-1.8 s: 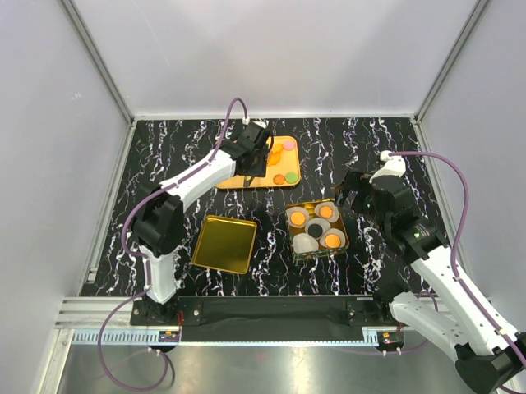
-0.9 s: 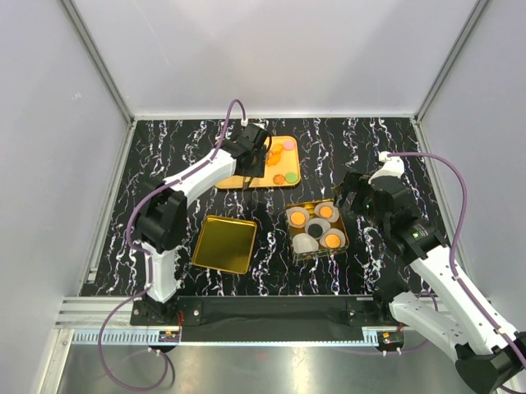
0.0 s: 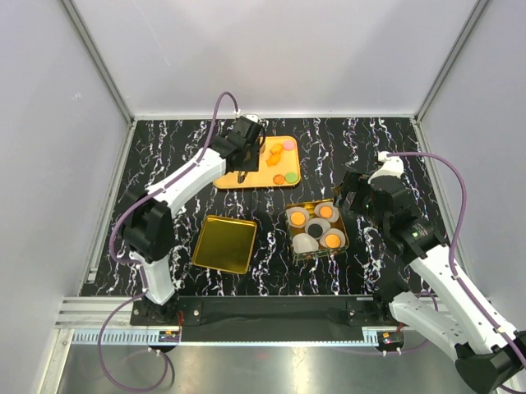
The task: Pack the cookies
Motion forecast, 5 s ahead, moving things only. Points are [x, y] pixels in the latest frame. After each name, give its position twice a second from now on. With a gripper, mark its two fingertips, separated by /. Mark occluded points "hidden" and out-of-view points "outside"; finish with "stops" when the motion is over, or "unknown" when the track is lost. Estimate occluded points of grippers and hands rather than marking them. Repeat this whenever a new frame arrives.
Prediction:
round orange cookie: [261, 148] [268, 157] [288, 187] [302, 214] [304, 230] [305, 237] [305, 243] stops
metal tongs: [251, 163] [258, 173] [272, 205] [283, 232] [285, 247] [285, 254] [284, 256] [253, 211] [204, 171] [183, 173] [184, 180]
robot's left gripper: [243, 165]/[252, 166] [246, 180]/[256, 181] [265, 207]/[275, 210] [274, 234]/[284, 239] [275, 249]/[285, 255] [274, 256]/[285, 262] [274, 256]/[287, 263] [262, 222]/[276, 227] [185, 166]/[199, 162] [175, 183]/[190, 177] [171, 183]/[193, 174]
robot's right gripper: [336, 189]/[364, 194] [336, 189]/[364, 194] [335, 189]/[364, 194] [335, 189]/[364, 194] [335, 189]/[364, 194] [335, 189]/[364, 194] [335, 189]/[364, 194] [335, 189]/[363, 194] [332, 191]/[361, 194] [329, 193]/[356, 196] [319, 199]/[345, 200]

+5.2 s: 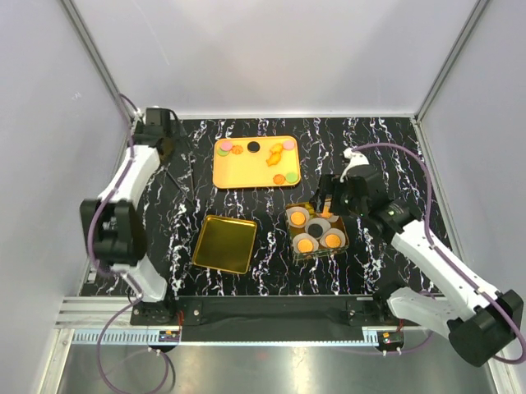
green Santa tin lid with gold inside: [224, 245] [224, 245] [224, 245] [224, 248] [236, 241] [243, 220] [246, 212] [248, 204] [253, 189] [257, 191] [256, 192]
robot's left gripper: [164, 162]/[188, 150] [177, 175]/[202, 164] [179, 185]/[204, 177] [183, 190]/[208, 182] [192, 198]/[215, 190] [202, 208]/[224, 200] [221, 207]/[232, 202] [233, 200]/[234, 199] [241, 183]/[242, 182] stops
robot's right gripper: [311, 201]/[335, 201] [273, 224]/[291, 221] [253, 235]/[266, 234] [252, 236]/[256, 236] [263, 225]/[263, 225] [272, 202]/[272, 202] [273, 195]/[273, 195] [272, 192]/[290, 193] [256, 225]/[276, 207] [252, 226]/[264, 207] [256, 206]/[257, 204]

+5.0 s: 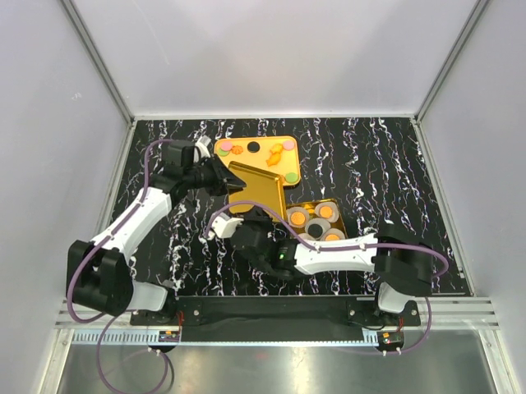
round orange cookie: hidden hidden [305, 245] [305, 245] [305, 245] [303, 245] [295, 245] [275, 243] [265, 244] stops
green Santa tin lid with gold inside: [256, 192] [271, 186] hidden [331, 200] [331, 197] [332, 192] [332, 193] [324, 198] [309, 200] [296, 203] [283, 211]
square cookie tin with paper cups: [316, 230] [316, 230] [316, 230] [316, 230] [316, 230] [315, 230] [310, 231] [290, 230] [279, 231] stops
robot's left gripper: [243, 185]/[245, 184] [226, 160]/[240, 147] [214, 161]/[229, 148] [250, 212]/[269, 206] [269, 226]/[289, 223] [278, 231]/[293, 230] [276, 227]/[285, 226] [257, 224]/[266, 223] [240, 222]/[252, 220] [232, 202]/[255, 195] [241, 216]/[262, 210]
robot's right gripper: [256, 206]/[257, 204] [267, 199]/[269, 197] [315, 182]/[318, 181] [334, 194]/[336, 195] [333, 191]/[334, 192] [336, 189]/[337, 190] [334, 190]/[336, 191] [329, 194]/[330, 195] [315, 198]/[315, 199] [302, 201]/[303, 202] [288, 207]/[289, 208]

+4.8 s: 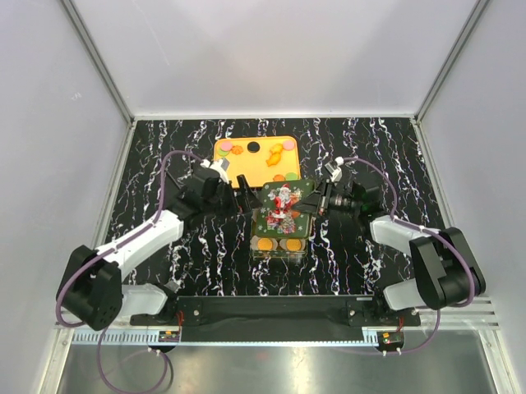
green Santa tin lid with gold inside: [284, 209] [280, 213] [278, 217] [279, 220] [282, 222] [286, 222] [288, 222] stops
square cookie tin with paper cups: [279, 231] [279, 231] [279, 231] [280, 231] [284, 230] [287, 229] stops
robot's left gripper: [240, 210]/[261, 204] [242, 220]/[263, 214] [246, 221]/[266, 216] [247, 225]/[267, 220] [249, 225]/[270, 220] [253, 223]/[274, 218] [254, 222]/[276, 218] [256, 222]/[278, 218] [258, 221]/[280, 218] [258, 221]/[281, 218] [260, 217]/[283, 214]
robot's right gripper: [292, 207]/[292, 208] [286, 211]/[287, 212] [286, 216]/[286, 217] [286, 219]/[287, 220] [290, 219]/[290, 220] [299, 214]/[300, 218] [308, 213]/[308, 217] [313, 217]/[315, 221] [318, 218]/[321, 223] [320, 217]/[326, 225] [316, 214]/[325, 221]

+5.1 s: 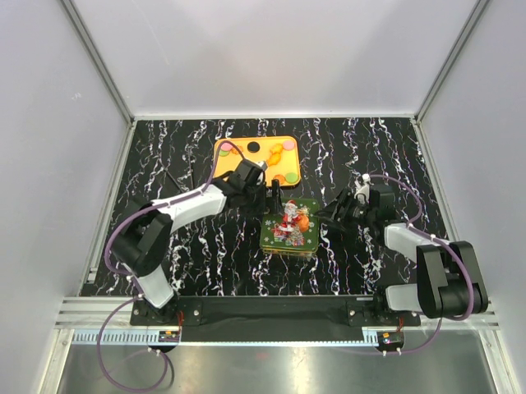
robot's left gripper: [260, 215]/[283, 213] [262, 210]/[285, 208] [264, 207]/[287, 205] [266, 204]/[289, 203] [264, 204]/[289, 203] [263, 201]/[288, 201] [259, 201]/[284, 200] [246, 215]/[271, 215] [248, 227]/[273, 229] [251, 233]/[275, 234] [255, 228]/[279, 230]
robot's right gripper: [315, 214]/[325, 221] [312, 215]/[322, 222] [311, 213]/[322, 221] [309, 214]/[321, 221] [308, 214]/[320, 221] [308, 214]/[320, 221] [308, 214]/[320, 221] stops

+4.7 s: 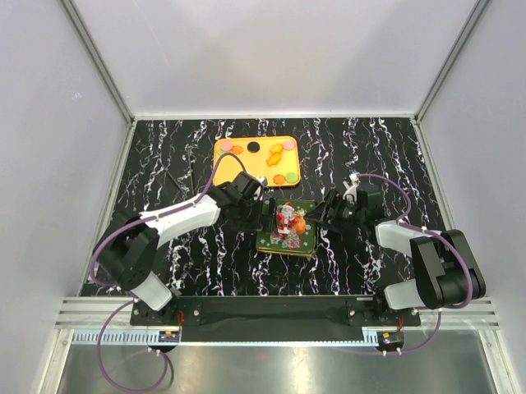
robot's left gripper: [252, 231]/[277, 232] [256, 228]/[280, 229] [259, 223]/[283, 225] [261, 221]/[286, 223] [262, 217]/[287, 219] [262, 217]/[287, 219] [256, 211]/[280, 212] [256, 204]/[280, 204] [258, 201]/[282, 200] [264, 200]/[286, 199] [265, 205]/[285, 199]
robot's right gripper: [306, 216]/[318, 223] [305, 216]/[318, 222] [305, 216]/[319, 222] [302, 217]/[317, 223] [301, 218]/[316, 224] [301, 219]/[316, 225] [300, 211]/[317, 218] [303, 206]/[320, 214] [303, 204]/[318, 211] stops

